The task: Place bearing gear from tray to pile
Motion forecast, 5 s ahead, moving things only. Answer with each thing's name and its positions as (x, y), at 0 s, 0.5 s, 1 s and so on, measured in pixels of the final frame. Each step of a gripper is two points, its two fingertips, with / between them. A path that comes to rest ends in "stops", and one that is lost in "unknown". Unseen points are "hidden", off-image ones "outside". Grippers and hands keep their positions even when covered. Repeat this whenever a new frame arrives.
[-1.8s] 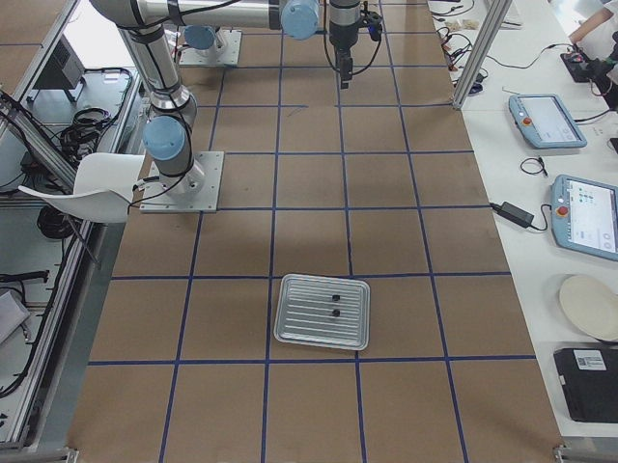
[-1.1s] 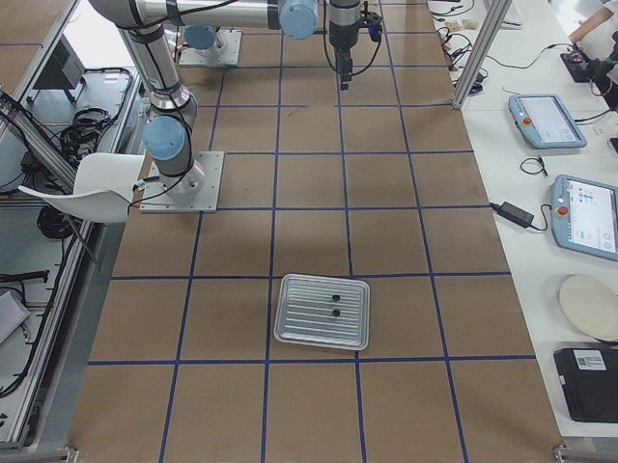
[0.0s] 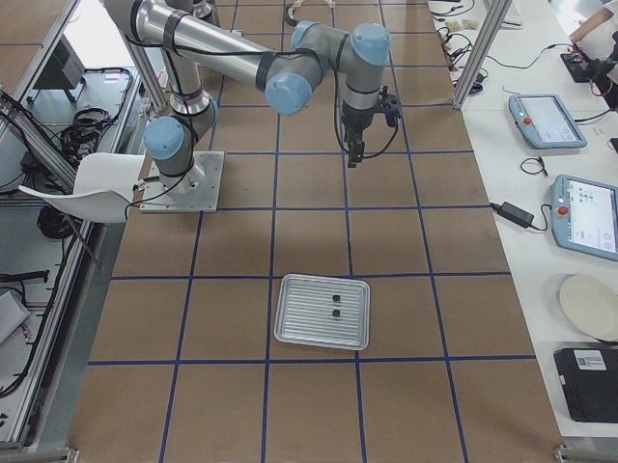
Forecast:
small black bearing gear: (336, 297) (336, 297) (336, 297) hidden hidden hidden (356, 266) (349, 228) (338, 173) (327, 118) (321, 101)
robot's right gripper: (348, 141)/(352, 165) (345, 209)/(352, 236) (336, 265)/(345, 293) (334, 282)/(342, 307) (334, 289)/(340, 307) (336, 296)/(337, 301) (345, 271)/(347, 275) (346, 181)/(347, 184) (335, 116)/(335, 119) (325, 99)/(326, 102) (318, 98)/(318, 102)

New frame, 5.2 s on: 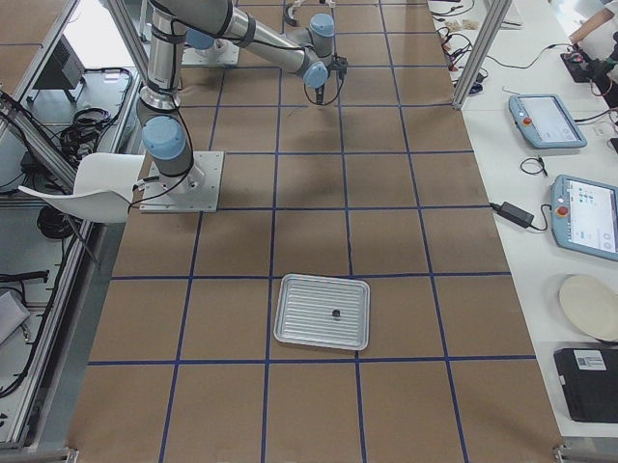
small black bearing gear: (336, 313) (336, 313) (336, 313) (336, 313) (336, 313) (336, 313) (337, 314) (337, 314) (338, 314) (339, 278) (341, 207)
robot's left gripper: outside/(322, 3) outside/(324, 6) (326, 8)/(325, 21) (327, 39)/(325, 51) (327, 70)/(325, 81) (326, 86)/(323, 97) (323, 94)/(320, 102) (320, 97)/(319, 101) (325, 92)/(324, 96) (343, 57)/(342, 60) (340, 15)/(341, 18)
robot's right gripper: (319, 94)/(319, 104) (332, 91)/(335, 108) (348, 125)/(353, 144) (347, 187)/(354, 211) (335, 265)/(343, 292) (338, 295)/(346, 321) (338, 302)/(344, 322) (335, 306)/(340, 319) (336, 309)/(338, 317) (343, 280)/(345, 287) (355, 196)/(358, 202)

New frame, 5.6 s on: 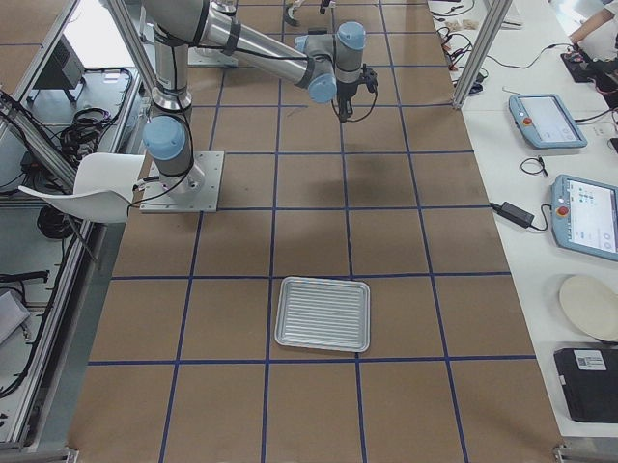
small black bearing gear: (343, 120) (332, 110) (321, 100) (319, 98) (319, 98) (319, 98) (319, 98) (319, 98) (319, 98) (319, 98) hidden
robot's left gripper: (321, 10)/(321, 12) (315, 15)/(315, 18) (315, 15)/(315, 19) (324, 5)/(325, 15) (342, 17)/(341, 29) (338, 48)/(336, 61) (329, 70)/(327, 84) (323, 82)/(321, 95) (319, 86)/(317, 99) (318, 93)/(317, 99) (322, 90)/(322, 94)
robot's right gripper: (341, 116)/(342, 121) (322, 97)/(322, 101) (320, 91)/(321, 99) (337, 84)/(339, 101) (342, 66)/(343, 85) (325, 42)/(327, 61) (321, 46)/(323, 65) (326, 57)/(328, 76) (332, 59)/(334, 79) stops

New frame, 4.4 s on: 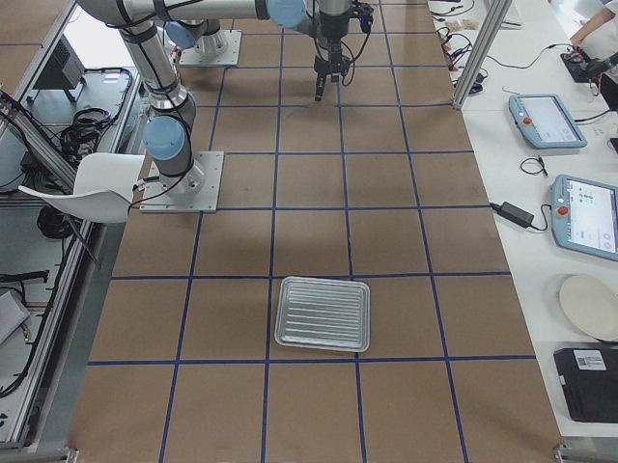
robot's left gripper: (318, 91)/(317, 100) (320, 93)/(319, 97) (333, 67)/(333, 70) (339, 24)/(338, 27) outside/(328, 3) (318, 6)/(318, 9) (314, 14)/(314, 16) (313, 15)/(313, 17) (315, 8)/(315, 16) outside/(329, 2) outside

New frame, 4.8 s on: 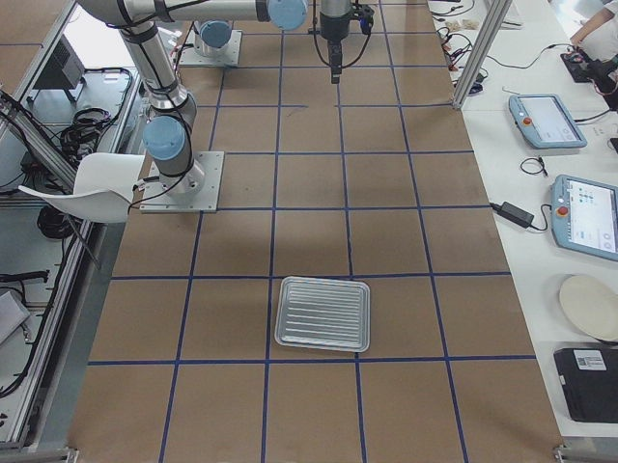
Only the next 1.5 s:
robot's right gripper: (333, 64)/(335, 83) (333, 64)/(335, 83) (335, 63)/(338, 82) (349, 60)/(352, 78)

